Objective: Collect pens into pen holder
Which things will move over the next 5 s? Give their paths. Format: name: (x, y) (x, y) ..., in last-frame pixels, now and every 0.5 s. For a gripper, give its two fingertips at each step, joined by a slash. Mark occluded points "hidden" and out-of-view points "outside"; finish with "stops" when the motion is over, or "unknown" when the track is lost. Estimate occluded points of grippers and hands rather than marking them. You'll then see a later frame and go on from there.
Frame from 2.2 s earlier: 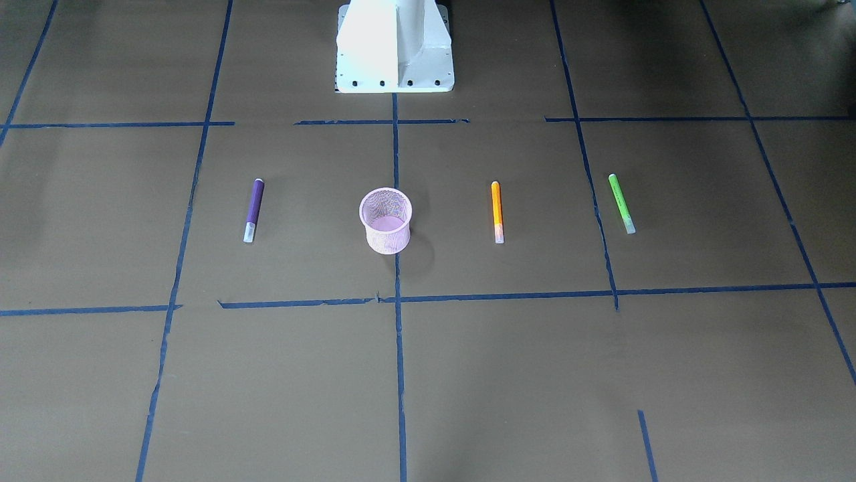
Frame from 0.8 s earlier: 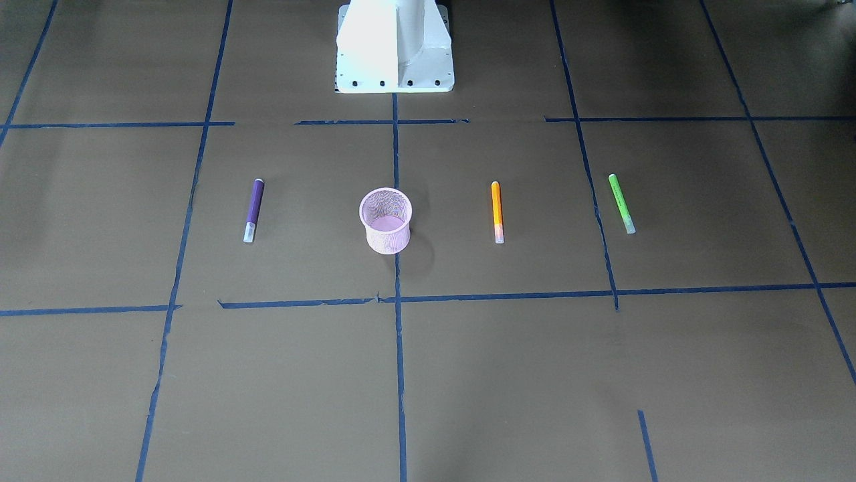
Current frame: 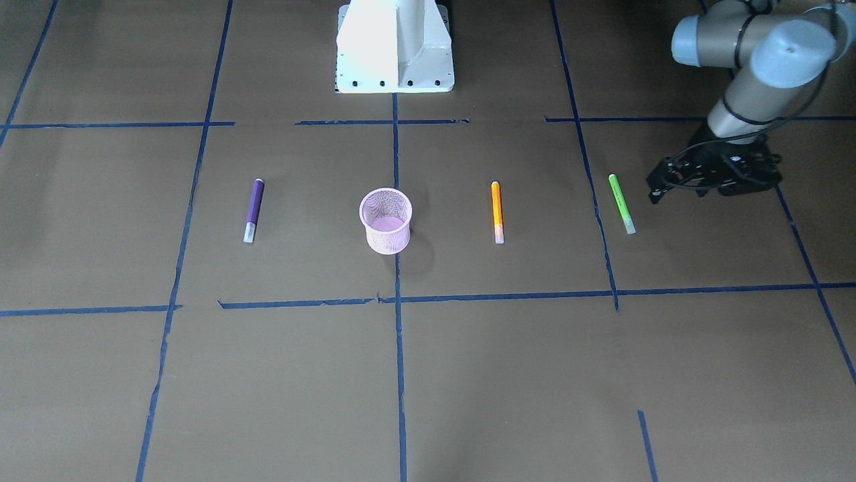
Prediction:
green highlighter pen: (622, 204) (622, 204) (622, 204) (622, 204) (622, 204) (617, 201) (613, 198) (560, 202) (482, 209) (425, 214) (407, 213)
robot's left gripper: (695, 194)/(652, 201) (649, 205)/(610, 211) (639, 216)/(609, 220) (631, 218)/(618, 220) (632, 217)/(619, 219) (631, 217)/(619, 219) (617, 211)/(609, 212) (567, 214)/(557, 213) (485, 211)/(475, 211) (422, 232)/(411, 232) (403, 230)/(393, 231)

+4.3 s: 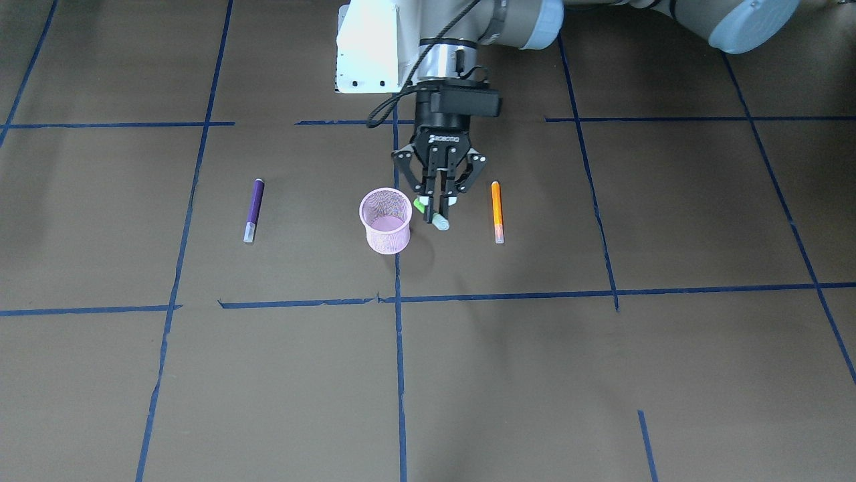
green highlighter pen: (431, 214) (413, 214) (395, 213) (389, 215) (388, 218) stops
robot's left gripper: (440, 224)/(429, 224) (406, 235)/(396, 235) (398, 221)/(388, 221) (401, 206)/(371, 205) (438, 184)/(384, 178) (505, 176)/(453, 172) (522, 172)/(469, 166) (527, 168)/(474, 162) stops

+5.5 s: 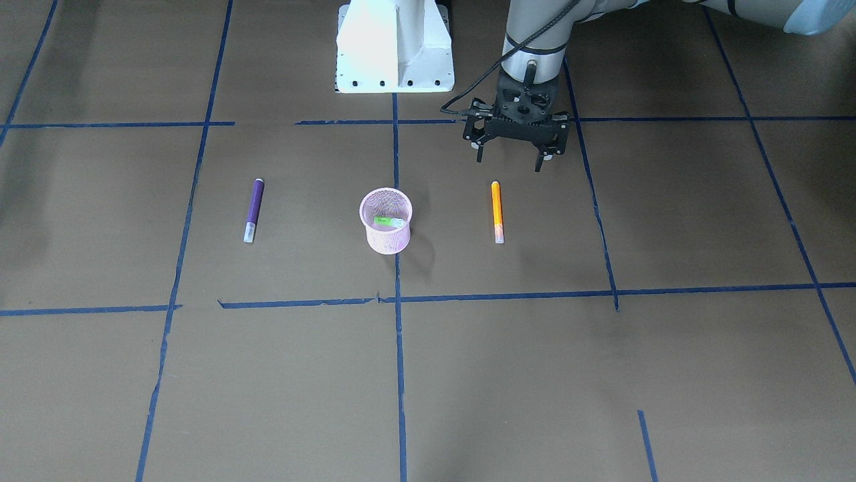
yellow highlighter pen: hidden hidden hidden hidden (285, 201) (323, 203) (362, 204) (380, 211) (388, 221) stops
robot's left gripper: (536, 169)/(483, 160) (578, 181)/(525, 165) (584, 182)/(531, 164) (584, 183)/(532, 166) (585, 185)/(532, 169) (585, 185)/(533, 169) (584, 185)/(532, 169) (584, 185)/(531, 169) (583, 185)/(531, 170) (570, 191)/(518, 181) (540, 213)/(492, 211)
robot's right gripper: outside outside (30, 241)/(16, 247) (198, 226)/(186, 232) (323, 199)/(312, 203) (366, 204)/(355, 208) (376, 208)/(366, 212) (387, 210)/(377, 213) (403, 204)/(373, 213) (404, 207)/(353, 222) (331, 235)/(276, 246)

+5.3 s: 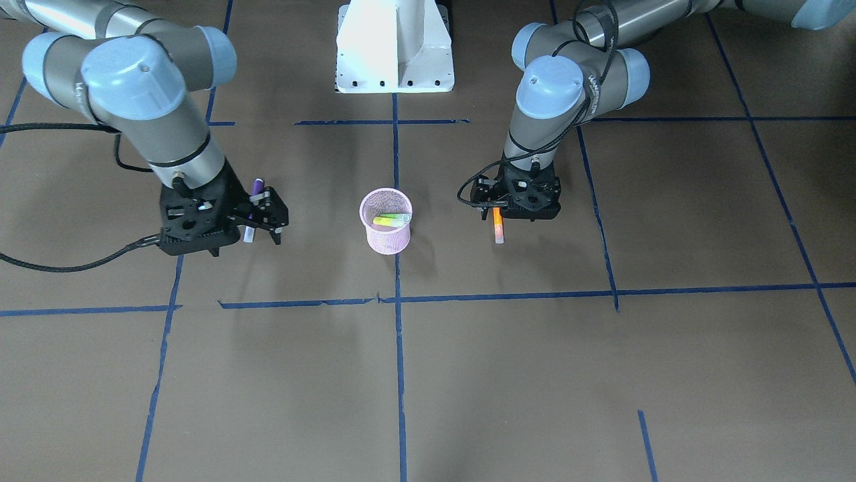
orange highlighter pen: (498, 213) (498, 213) (498, 213) (496, 212) (490, 211) (485, 210) (469, 210) (432, 212) (395, 214) (386, 206) (377, 198)
robot's left gripper: (529, 218)/(484, 217) (518, 225)/(482, 224) (516, 228)/(486, 228) (512, 228)/(488, 228) (502, 227)/(494, 226) (493, 220)/(485, 220) (472, 227)/(463, 228) (427, 218)/(419, 220) (405, 223)/(395, 224) (395, 212)/(385, 212) (384, 208)/(374, 208)
robot's right gripper: (278, 242)/(221, 253) (254, 239)/(197, 252) (250, 235)/(193, 248) (250, 235)/(192, 248) stops

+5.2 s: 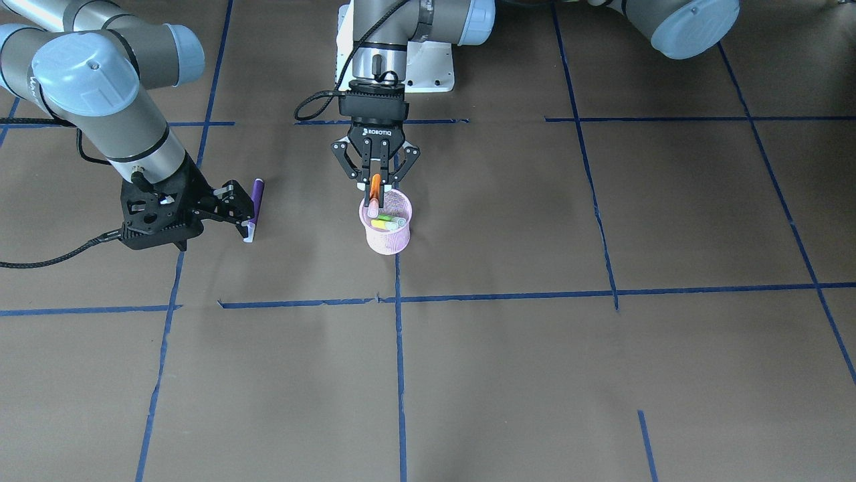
orange highlighter pen: (374, 195) (376, 205) (377, 214) (377, 218) stops
robot's left gripper: (379, 208)/(369, 207) (381, 218)/(370, 217) (383, 231)/(372, 230) (387, 237)/(372, 237) (401, 225)/(350, 223) (429, 218)/(379, 210) (499, 222)/(448, 211) (526, 223)/(475, 213) stops
robot's right gripper: (243, 236)/(186, 249) (243, 236)/(186, 249) (243, 236)/(186, 249) (243, 236)/(186, 249) (242, 237)/(185, 249) (246, 236)/(190, 244) (260, 229)/(208, 231) (272, 223)/(228, 222) (270, 223)/(237, 222) (262, 226)/(244, 225) (257, 227)/(248, 226)

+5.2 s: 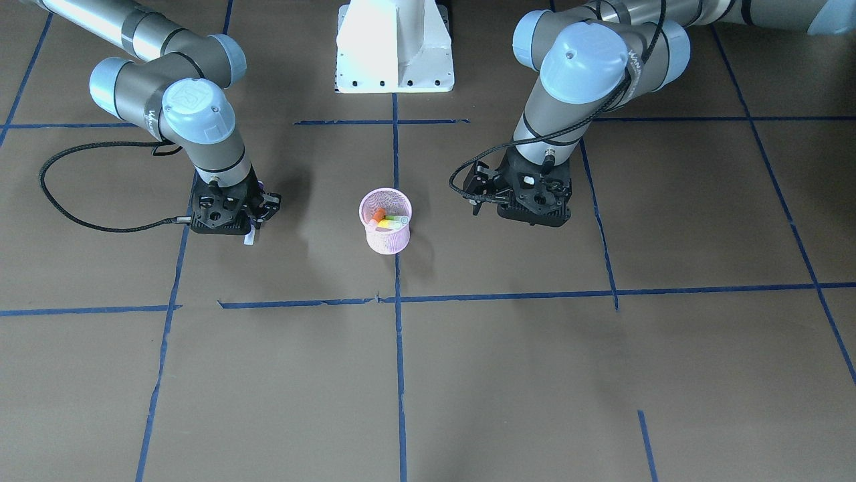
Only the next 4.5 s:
purple highlighter pen: (254, 212) (274, 211) (294, 210) (320, 213) (343, 213) (364, 212) (375, 208) stops
robot's left gripper: (529, 221)/(477, 212) (530, 221)/(479, 211) (537, 222)/(486, 214) (537, 222)/(486, 214) (536, 222)/(486, 214) (536, 222)/(485, 214) (535, 222)/(484, 213) (535, 222)/(484, 213) (540, 223)/(489, 214) (570, 231)/(518, 221)
robot's right gripper: (257, 228)/(248, 228) (266, 227)/(256, 228) (292, 222)/(280, 223) (330, 222)/(318, 222) (362, 216)/(351, 216) (366, 219)/(356, 219) (371, 218)/(359, 217) (395, 211)/(347, 210) (358, 225)/(304, 224) (280, 229)/(220, 235)

